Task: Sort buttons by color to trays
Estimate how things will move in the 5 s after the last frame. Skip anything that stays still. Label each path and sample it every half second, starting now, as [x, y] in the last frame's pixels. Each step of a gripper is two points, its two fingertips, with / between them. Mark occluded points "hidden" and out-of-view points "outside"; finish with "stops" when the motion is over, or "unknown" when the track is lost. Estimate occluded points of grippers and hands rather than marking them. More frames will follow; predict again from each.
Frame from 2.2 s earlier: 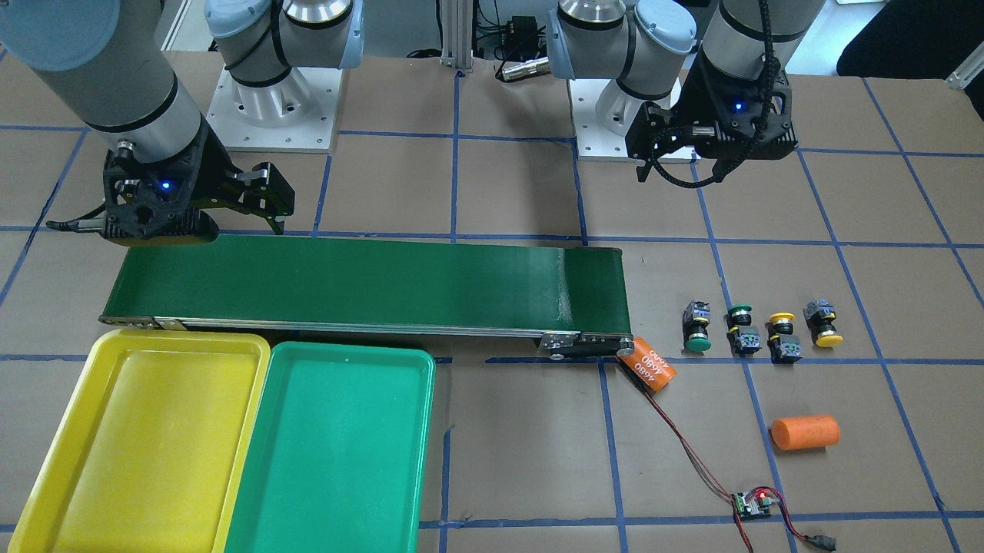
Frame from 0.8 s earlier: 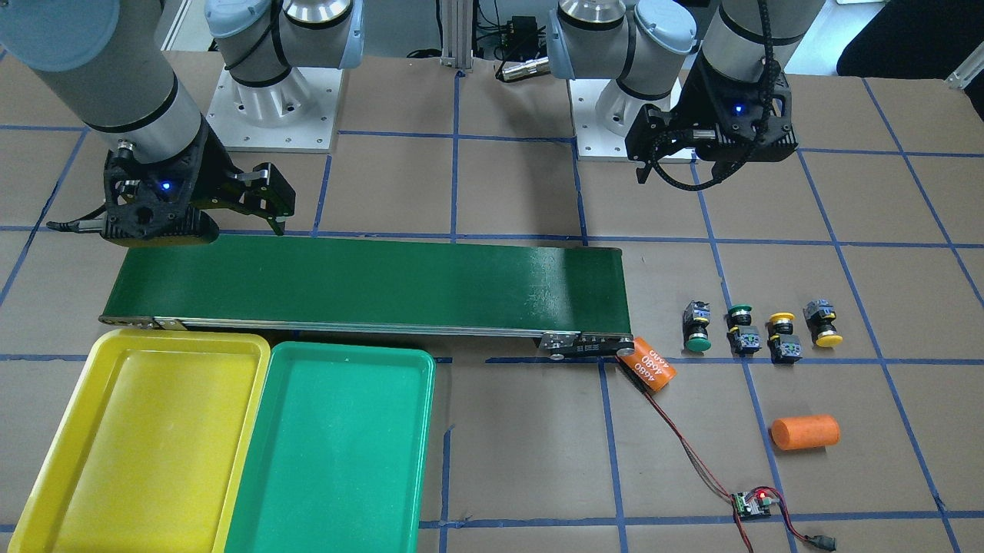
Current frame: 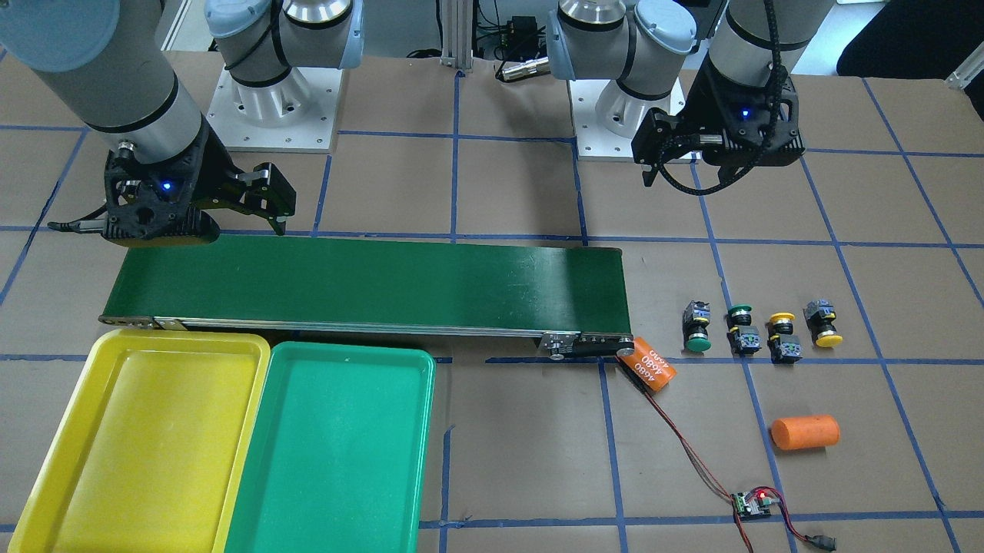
plain orange cylinder: [806, 432] [806, 432] [806, 432] [806, 432] [806, 432] [806, 432] [806, 432] [806, 432] [797, 426] [762, 401] [727, 376]
robot's left gripper: [718, 187]/[650, 187] [787, 225]/[721, 228] [841, 299]/[778, 300] [853, 372]/[793, 372] [848, 410]/[792, 410] [831, 420]/[778, 419] [840, 431]/[786, 431] [832, 434]/[779, 434] [829, 435]/[776, 435] [821, 433]/[773, 432] [775, 397]/[720, 393]

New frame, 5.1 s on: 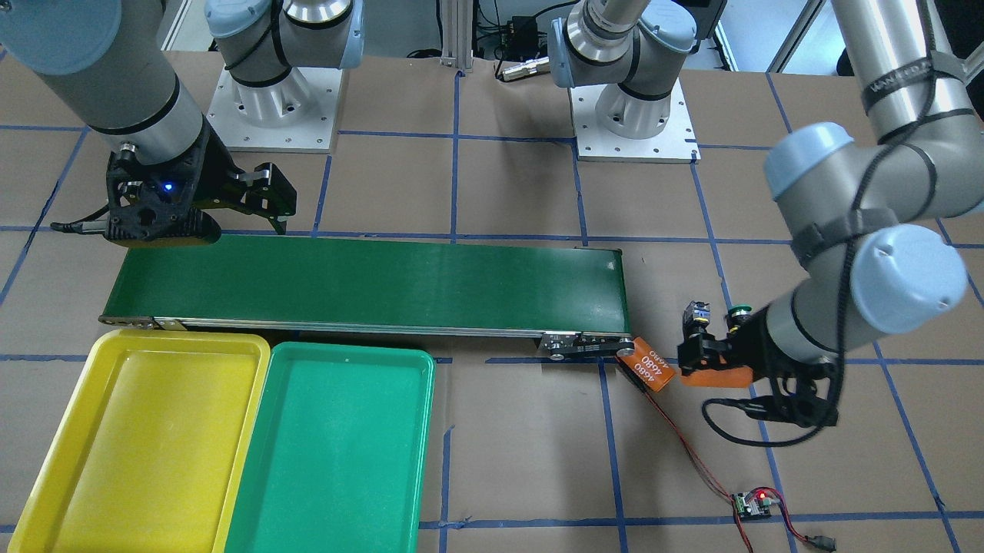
plain orange cylinder: [718, 370] [638, 309] [617, 297] [603, 290] [591, 286] [580, 286] [570, 287] [558, 287] [545, 287] [532, 287] [520, 286]
robot's left gripper: [747, 380]/[690, 374] [659, 314]/[603, 304] [630, 299]/[580, 288] [622, 297]/[572, 287] [622, 294]/[569, 282] [625, 300]/[570, 287] [679, 328]/[622, 325] [693, 365]/[638, 368] [684, 382]/[634, 393] [681, 368]/[633, 380] [677, 363]/[630, 378]

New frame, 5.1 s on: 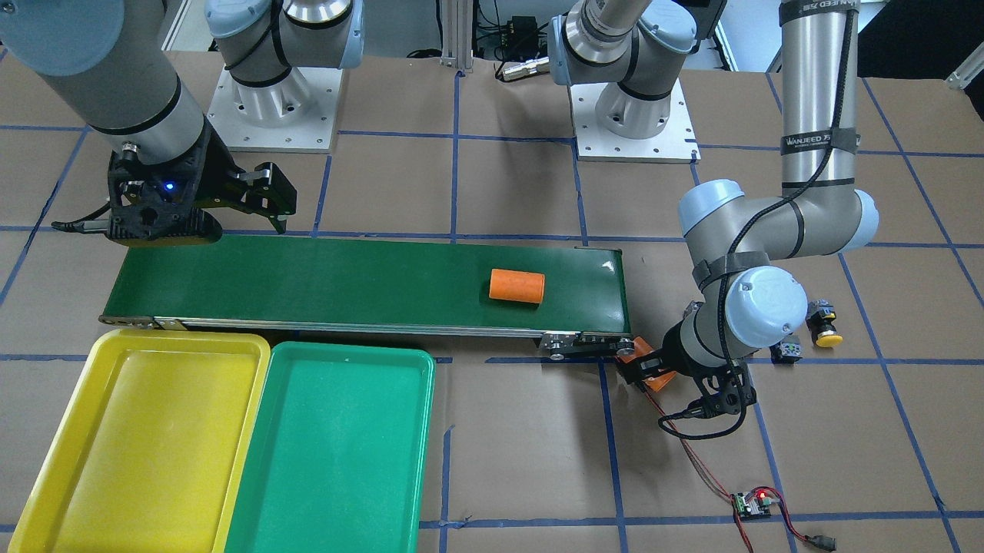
plain orange cylinder: [517, 286] [504, 285] [490, 285] [477, 284] [463, 283] [450, 283] [436, 283] [423, 282] [410, 281] [397, 280] [383, 278]
orange cylinder with white print: [647, 364] [655, 359] [665, 351] [665, 341] [630, 319] [595, 297] [570, 288] [557, 289] [544, 287] [530, 286] [517, 286]
robot's left gripper: [677, 363]/[630, 378] [665, 369]/[640, 377] [699, 373]/[676, 385] [675, 336]/[662, 358] [624, 291]/[614, 315] [593, 276]/[585, 301] [597, 265]/[582, 306] [666, 271]/[631, 305] [747, 291]/[697, 305] [745, 308]/[691, 305] [727, 322]/[677, 306]
robot's right gripper: [281, 228]/[206, 231] [281, 227]/[206, 231] [281, 227]/[206, 231] [281, 228]/[206, 231] [285, 224]/[211, 227] [287, 222]/[215, 226] [281, 231]/[208, 234] [273, 256]/[202, 257] [269, 258]/[198, 259] [267, 251]/[194, 251] [250, 238]/[174, 237]

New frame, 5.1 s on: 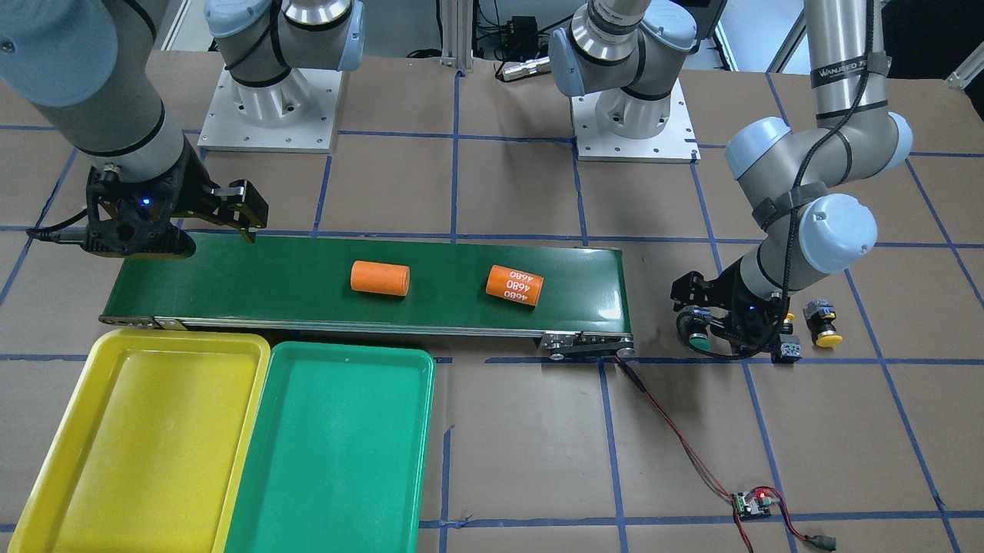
plain orange cylinder: [380, 278] [367, 278] [355, 277] [342, 276] [329, 276] [315, 276] [302, 275] [289, 275] [277, 274] [264, 273] [251, 272]
orange cylinder with white print: [514, 286] [501, 284] [490, 284] [478, 283] [465, 282] [452, 282] [438, 281] [426, 281] [413, 280] [401, 280] [388, 280]
green push button: [696, 326] [696, 326] [705, 327] [684, 317] [653, 309] [621, 302] [588, 296] [569, 293] [557, 292] [546, 292] [534, 292]
robot's left gripper: [724, 326]/[675, 309] [717, 337]/[675, 323] [708, 336]/[690, 332] [700, 326]/[682, 324] [624, 308]/[605, 306] [610, 300]/[585, 296] [639, 298]/[584, 290] [743, 308]/[687, 304] [781, 322]/[727, 315] [770, 337]/[718, 329] [760, 342]/[715, 335]
robot's right gripper: [253, 237]/[178, 236] [275, 232]/[202, 234] stops

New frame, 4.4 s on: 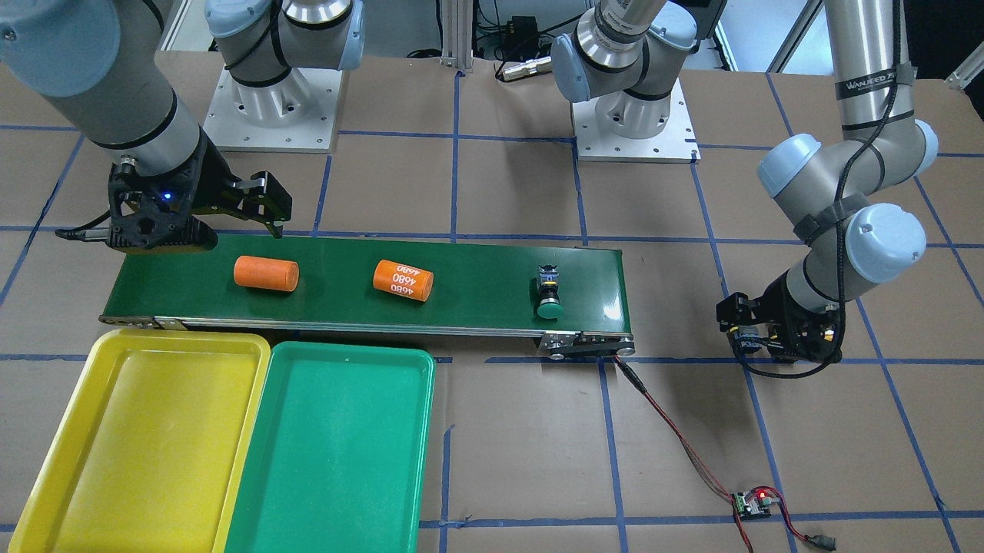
plain orange cylinder: [266, 273] [253, 273] [240, 272] [226, 272] [213, 272] [199, 271] [185, 270] [172, 269] [159, 269] [146, 268] [132, 267]
orange cylinder with white print: [403, 280] [390, 280] [377, 279] [364, 279] [351, 278] [337, 278] [324, 277] [312, 277] [298, 276] [285, 276] [272, 275]
green push button: [547, 292] [535, 292] [523, 292] [511, 291] [499, 290] [485, 290] [472, 290] [459, 289] [446, 289] [432, 288] [419, 287]
green push button: [743, 330] [743, 330] [730, 325] [694, 310] [658, 294] [625, 290] [611, 291] [603, 293] [589, 295] [575, 294] [562, 293]
robot's left gripper: [772, 336]/[720, 328] [760, 342]/[715, 335] [751, 344]/[729, 341] [746, 332]/[723, 332] [670, 307]/[645, 306] [628, 301]/[605, 299] [620, 304]/[597, 302] [625, 303]/[588, 300] [671, 306]/[614, 303] [786, 319]/[731, 316] [814, 343]/[762, 335]
robot's right gripper: [278, 233]/[205, 236] [278, 233]/[205, 236] [277, 236]/[205, 239] [275, 239]/[203, 241] [263, 235]/[188, 235] [261, 230]/[186, 230] [262, 227]/[187, 227] [258, 215]/[180, 213] [254, 212]/[176, 210] [258, 208]/[180, 207] [258, 221]/[181, 220]

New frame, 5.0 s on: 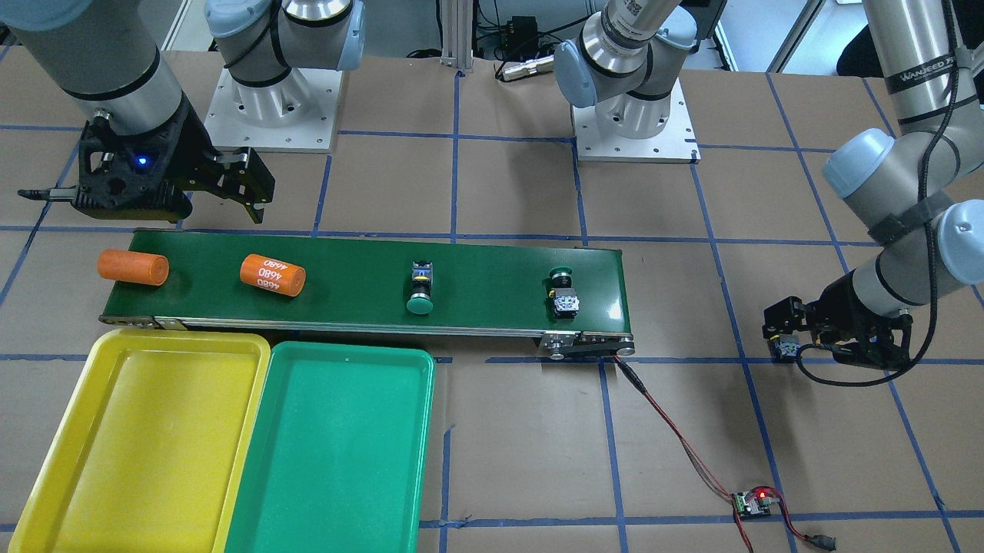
plain orange cylinder: [132, 267] [117, 268] [102, 269] [84, 269] [69, 269] stops
orange cylinder with white print: [272, 275] [259, 275] [246, 275] [233, 275] [220, 275] [206, 274] [193, 273] [178, 271] [164, 269] [151, 268] [139, 268]
green push button: [420, 287] [407, 287] [394, 287] [381, 286] [367, 286] [355, 286] [342, 286] [330, 285] [317, 284] [305, 284] [291, 283]
green push button: [563, 293] [550, 292] [537, 292] [524, 291] [510, 290] [499, 290] [487, 290] [474, 290] [461, 289] [448, 288] [437, 288]
yellow push button: [783, 338] [785, 338] [774, 335] [734, 325] [694, 315] [647, 300] [607, 290] [596, 294] [585, 298] [573, 299] [560, 298]
robot's left gripper: [814, 342]/[762, 335] [804, 351]/[757, 339] [786, 352]/[764, 347] [780, 350]/[757, 346] [693, 331]/[669, 329] [629, 306]/[605, 304] [614, 310]/[591, 307] [635, 313]/[587, 307] [748, 320]/[691, 315] [829, 311]/[778, 302] [844, 327]/[794, 319]
robot's right gripper: [258, 219]/[181, 219] [262, 263]/[187, 263] [262, 287]/[190, 286] [264, 287]/[196, 287] [280, 287]/[217, 289] [292, 288]/[232, 290] [300, 286]/[243, 287] [294, 278]/[242, 275] [308, 270]/[259, 267] [309, 271]/[260, 269] [306, 278]/[257, 275]

